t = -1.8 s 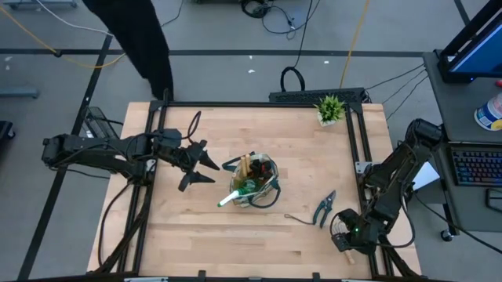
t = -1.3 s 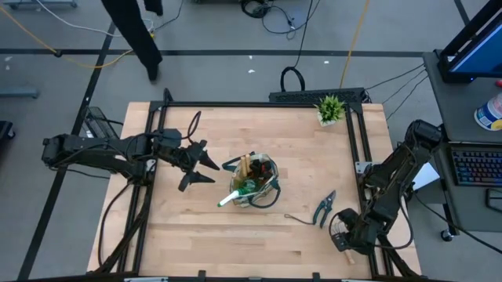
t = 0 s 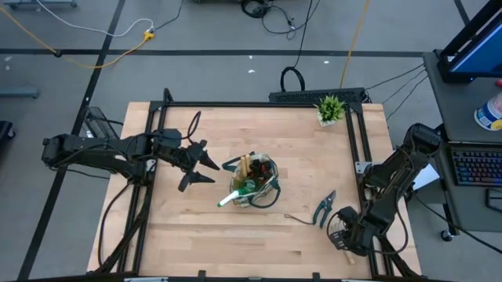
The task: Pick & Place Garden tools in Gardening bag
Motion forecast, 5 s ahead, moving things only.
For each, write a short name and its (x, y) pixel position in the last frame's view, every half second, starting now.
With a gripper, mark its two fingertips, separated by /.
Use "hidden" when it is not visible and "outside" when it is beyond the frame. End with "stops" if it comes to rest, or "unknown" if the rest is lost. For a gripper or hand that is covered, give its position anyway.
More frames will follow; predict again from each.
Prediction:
small rake with wooden handle: (344, 243) (344, 243) (344, 243) hidden hidden hidden hidden hidden (293, 251) (277, 229) (273, 199)
robot's right gripper: (347, 245)/(356, 242) (346, 245)/(355, 242) (337, 249)/(345, 246) (344, 254)/(352, 251) (341, 255)/(349, 251) (343, 253)/(348, 251) (345, 255)/(348, 254) (341, 276)/(343, 275) (305, 273)/(305, 272) (278, 242)/(278, 241) (270, 216)/(270, 215)

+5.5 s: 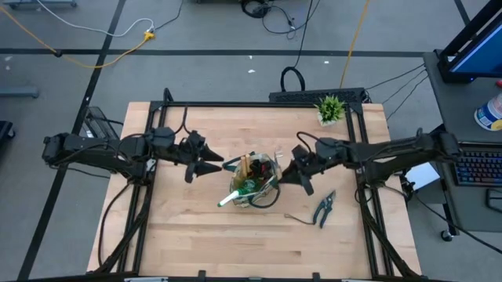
small rake with wooden handle: (278, 170) (275, 159) (261, 155) (255, 157) (253, 163) (252, 165) (252, 166) (251, 167) (250, 174) (251, 174) (252, 169)
robot's left gripper: (224, 160)/(222, 169) (225, 152)/(223, 157) (233, 146)/(232, 147) (251, 151)/(252, 151) (251, 152)/(253, 152) (256, 160)/(259, 161) (257, 159)/(259, 159) (257, 159)/(258, 159) (257, 170)/(257, 170) (258, 168)/(258, 169) (257, 160)/(258, 162)
robot's right gripper: (278, 182)/(277, 180) (272, 155)/(272, 152) (259, 145)/(259, 142) (253, 142)/(252, 141) (252, 152)/(251, 151) (252, 152)/(251, 151) (251, 155)/(250, 154) (252, 155)/(250, 154) (253, 147)/(252, 143) (260, 126)/(261, 121) (262, 127)/(262, 127)

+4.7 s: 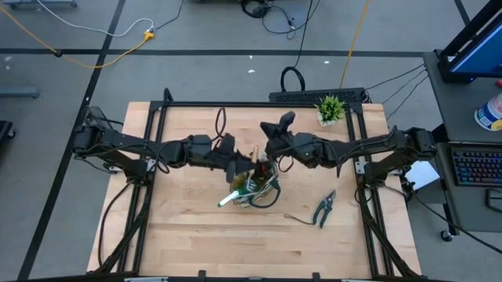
robot's left gripper: (258, 163)/(258, 165) (256, 158)/(257, 161) (255, 159)/(256, 162) (256, 159)/(257, 162) (257, 161)/(257, 164) (256, 162)/(257, 165) (254, 164)/(255, 170) (238, 156)/(240, 163) (231, 153)/(233, 160) stops
robot's right gripper: (261, 124)/(262, 123) (263, 136)/(263, 136) (258, 150)/(258, 147) (259, 157)/(257, 146) (250, 156)/(249, 145) (248, 151)/(248, 147) (248, 152)/(248, 150) (248, 149)/(248, 147) (242, 154)/(243, 151) (237, 157)/(238, 154) (241, 166)/(241, 163)

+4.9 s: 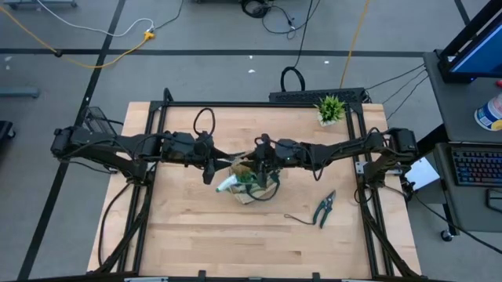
small rake with wooden handle: (247, 172) (251, 177) (253, 179) (255, 180) (255, 178) (254, 175) (257, 179) (259, 183) stops
gardening bag with green handles: (253, 178) (257, 186) (259, 188) (261, 189) (260, 189) (258, 186) (259, 190) (261, 195) stops
green spray bottle with white nozzle: (238, 181) (239, 186) (241, 188) (243, 190) (242, 188) (240, 182) (242, 189) (245, 196) (247, 203) stops
robot's left gripper: (230, 156)/(232, 164) (230, 155)/(232, 163) (230, 157)/(232, 165) (230, 159)/(232, 166) (230, 159)/(232, 166) (230, 159)/(232, 167) (230, 159)/(232, 167) (230, 162)/(231, 171) (230, 167)/(230, 176) stops
robot's right gripper: (241, 163)/(241, 160) (244, 171)/(244, 168) (246, 169)/(246, 166) (249, 175)/(249, 171) (250, 177)/(250, 172) (256, 184)/(256, 174) (261, 198)/(261, 187) (268, 210)/(268, 200) (267, 211)/(267, 201) (264, 207)/(264, 197) (260, 198)/(261, 188)

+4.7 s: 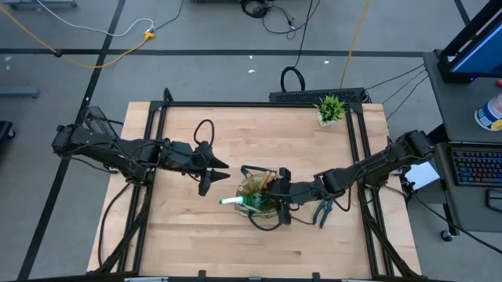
robot's left gripper: (230, 167)/(230, 176) (230, 167)/(231, 176) (229, 169)/(230, 178) (229, 170)/(230, 179) (229, 166)/(230, 175) (226, 180)/(225, 190) (211, 181)/(209, 191) (206, 181)/(204, 190) stops
robot's right gripper: (263, 203)/(264, 192) (259, 197)/(260, 190) (279, 194)/(279, 194) (318, 208)/(318, 208) (325, 206)/(325, 205) (323, 209)/(322, 206) (324, 216)/(318, 208) (321, 215)/(316, 208) (320, 216)/(315, 209) (318, 217)/(314, 211) (315, 215)/(314, 213)

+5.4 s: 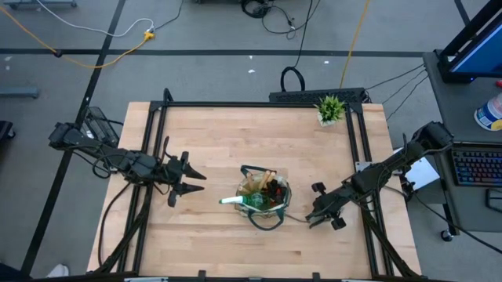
teal pruning shears: (325, 210) (316, 211) (307, 212) (297, 210) (281, 197) (265, 185) (253, 177) (255, 185) stops
robot's right gripper: (315, 216)/(314, 213) (320, 234)/(319, 232) (315, 244)/(313, 242) (287, 201)/(285, 200) (274, 156)/(274, 153) (244, 161)/(245, 159) (249, 163)/(251, 161) (251, 175)/(253, 173) (244, 173)/(246, 170) (243, 168)/(245, 166) (251, 176)/(252, 174)

